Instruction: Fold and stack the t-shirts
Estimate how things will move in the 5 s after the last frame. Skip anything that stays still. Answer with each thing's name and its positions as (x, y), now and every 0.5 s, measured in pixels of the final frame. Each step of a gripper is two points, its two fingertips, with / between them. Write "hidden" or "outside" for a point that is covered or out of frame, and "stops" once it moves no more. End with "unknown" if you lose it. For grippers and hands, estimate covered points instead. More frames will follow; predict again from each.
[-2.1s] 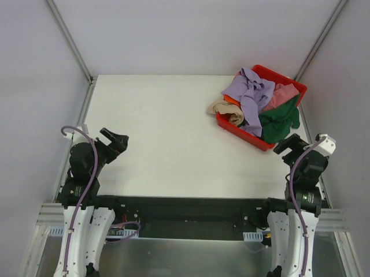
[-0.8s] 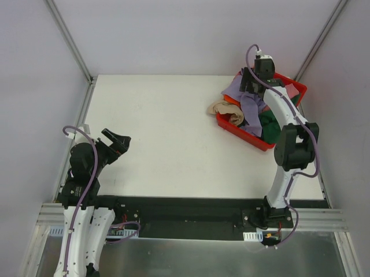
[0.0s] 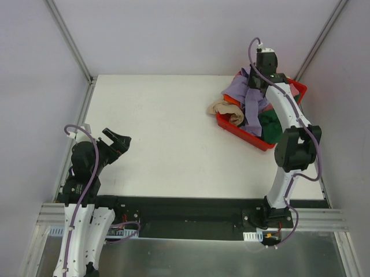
purple t-shirt: (250, 97) (234, 99) (206, 120) (193, 160) (201, 167) (201, 166) (195, 163) (178, 154) (169, 135) (155, 117) (146, 69)
robot's left gripper: (114, 149)/(129, 137) (115, 145)/(130, 134) (117, 144)/(132, 133) (124, 155)/(138, 142) (141, 167)/(155, 157) (152, 158)/(153, 158) (146, 151)/(146, 150) (126, 118)/(126, 117) (41, 105)/(42, 105) (85, 49)/(86, 48) (53, 13)/(54, 13)
robot's right gripper: (252, 83)/(252, 83) (266, 23)/(266, 23) (208, 41)/(208, 41) (237, 121)/(238, 121) (248, 150)/(267, 151) (224, 178)/(242, 173) (226, 175)/(228, 174) (244, 139)/(244, 139) (280, 100)/(280, 100) (249, 43)/(249, 43) (234, 10)/(234, 10)

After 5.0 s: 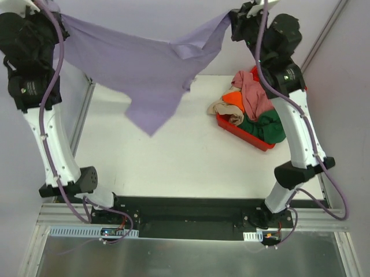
purple t-shirt: (145, 68) (169, 94) (156, 99) (156, 99) (156, 99) (156, 99) (156, 100) (156, 103) (152, 121) (157, 130) (158, 118)
robot's left gripper: (55, 13)/(56, 12) (108, 117)/(125, 118) (93, 137)/(109, 123) (80, 138)/(90, 121) (86, 132)/(91, 123) (95, 125)/(97, 122) (96, 123)/(97, 123) (97, 126)/(97, 126) (90, 151)/(91, 151) (80, 137)/(80, 136) (16, 85)/(17, 84)
robot's right gripper: (232, 10)/(232, 10) (224, 130)/(226, 129) (225, 159)/(239, 154) (208, 133)/(225, 131) (207, 130)/(224, 129) (209, 131)/(226, 130) (200, 137)/(216, 135) (202, 139)/(208, 138) (208, 160)/(208, 160) (214, 153)/(214, 153) (277, 79)/(277, 79)

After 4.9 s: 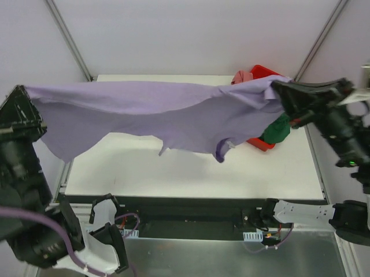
purple t-shirt: (158, 113) (159, 153) (167, 152) (171, 152) (171, 157) (171, 160) (170, 162) (170, 162) (170, 161) (167, 161) (159, 159)
robot's left gripper: (18, 83)/(18, 82) (25, 92)/(25, 91) (84, 104)/(84, 103) (101, 111)/(101, 110) (100, 120)/(100, 120) (98, 137)/(99, 137) (101, 146)/(101, 146) (90, 156)/(101, 139) (112, 143)/(124, 128) (106, 146)/(115, 130) (101, 142)/(110, 126)
robot's right gripper: (271, 80)/(272, 80) (286, 66)/(286, 66) (218, 74)/(218, 74) (209, 92)/(210, 92) (208, 105)/(208, 105) (217, 125)/(217, 125) (219, 138)/(219, 138) (215, 147)/(234, 142) (202, 133)/(219, 128) (205, 132)/(221, 131) (200, 129)/(216, 126)

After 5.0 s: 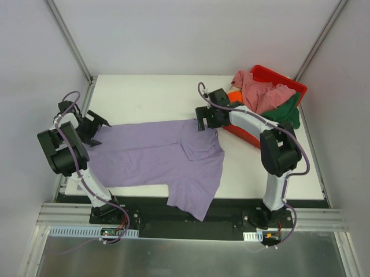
robot's left gripper: (101, 142)/(110, 126) (96, 144)/(106, 127) (106, 158)/(117, 141) stops
robot's right gripper: (199, 130)/(216, 127) (206, 149)/(222, 143) (199, 156)/(210, 153) (202, 155)/(208, 153) (205, 155)/(206, 155) (206, 159)/(206, 159) (202, 154)/(207, 152) (201, 154)/(206, 152) (204, 158)/(208, 156) (204, 153)/(206, 152) (206, 156)/(206, 156)

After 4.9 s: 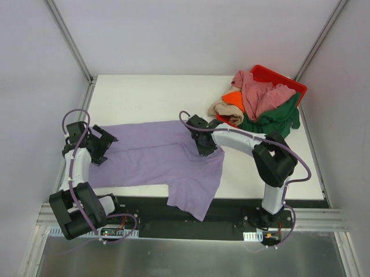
purple t-shirt: (159, 159) (158, 160) (158, 160) (158, 159) (158, 152) stops
robot's left gripper: (106, 157)/(116, 140) (107, 158)/(117, 140) (107, 152)/(117, 135) (112, 145)/(122, 129) (109, 137)/(118, 121) (90, 139)/(101, 122) (85, 184)/(89, 168) (80, 177)/(82, 169) (82, 170)/(82, 169) stops
robot's right gripper: (206, 154)/(206, 154) (203, 162)/(205, 161) (203, 142)/(216, 140) (192, 139)/(209, 136) (194, 130)/(210, 126) (190, 129)/(205, 122) (198, 152)/(214, 145) (201, 154)/(218, 147) (203, 156)/(220, 149) (190, 196)/(198, 180) (194, 209)/(200, 195)

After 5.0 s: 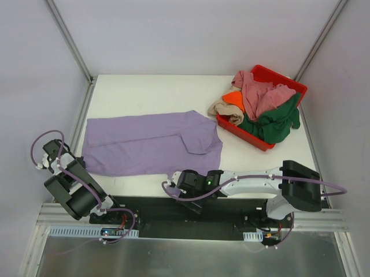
purple t-shirt: (157, 149) (157, 149) (157, 150) (157, 150) (155, 148) (154, 143) (154, 139) stops
robot's left gripper: (83, 168)/(84, 168) (84, 168)/(84, 167) (84, 167)/(84, 167) (84, 167)/(84, 166) (84, 166)/(84, 166) (84, 155)/(84, 154) (86, 145)/(86, 145) (87, 142)/(88, 141) (80, 144)/(85, 124) (88, 146)/(96, 128) (90, 149)/(97, 131)
robot's right gripper: (194, 208)/(200, 194) (190, 203)/(196, 191) (190, 200)/(195, 190) (192, 196)/(193, 194) (194, 191)/(194, 191) (200, 151)/(200, 151) (199, 133)/(199, 133) (196, 128)/(196, 128) (193, 119)/(207, 109) (180, 148)/(195, 141) (172, 146)/(186, 140)

